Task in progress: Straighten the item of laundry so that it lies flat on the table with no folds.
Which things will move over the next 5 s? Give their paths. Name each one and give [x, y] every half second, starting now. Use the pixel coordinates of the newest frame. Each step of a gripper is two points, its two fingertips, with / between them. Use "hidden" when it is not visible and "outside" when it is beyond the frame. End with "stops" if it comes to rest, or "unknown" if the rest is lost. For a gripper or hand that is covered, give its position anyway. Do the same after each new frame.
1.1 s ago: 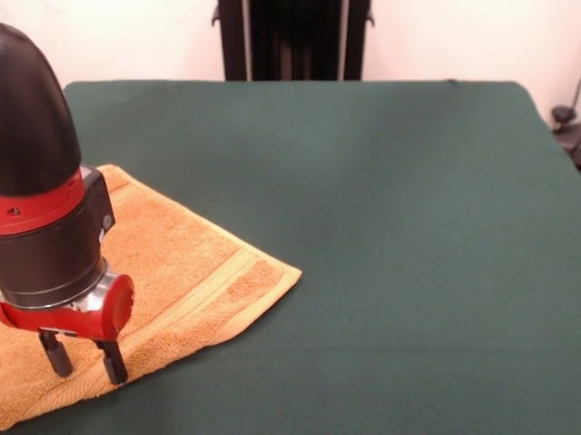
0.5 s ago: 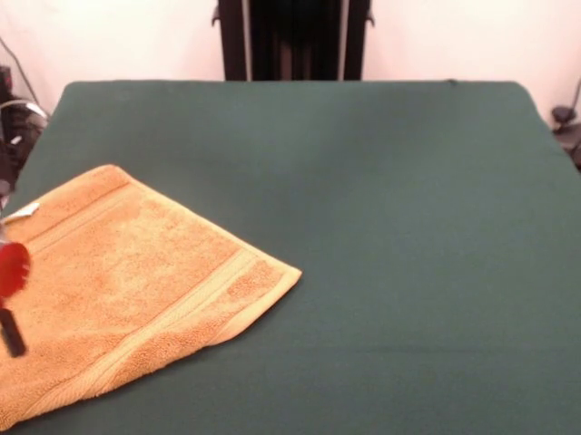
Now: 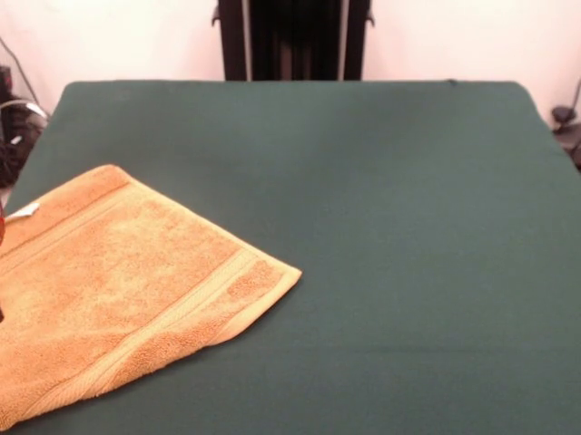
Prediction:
red and black two-finger gripper: [0, 312]/[0, 318] [0, 299]/[43, 306] [28, 301]/[87, 307] [50, 304]/[107, 309] [75, 312]/[128, 317] [91, 321]/[141, 325] [91, 323]/[141, 327] [81, 316]/[131, 321] [52, 287]/[103, 291] [43, 252]/[96, 256] [63, 244]/[117, 247]

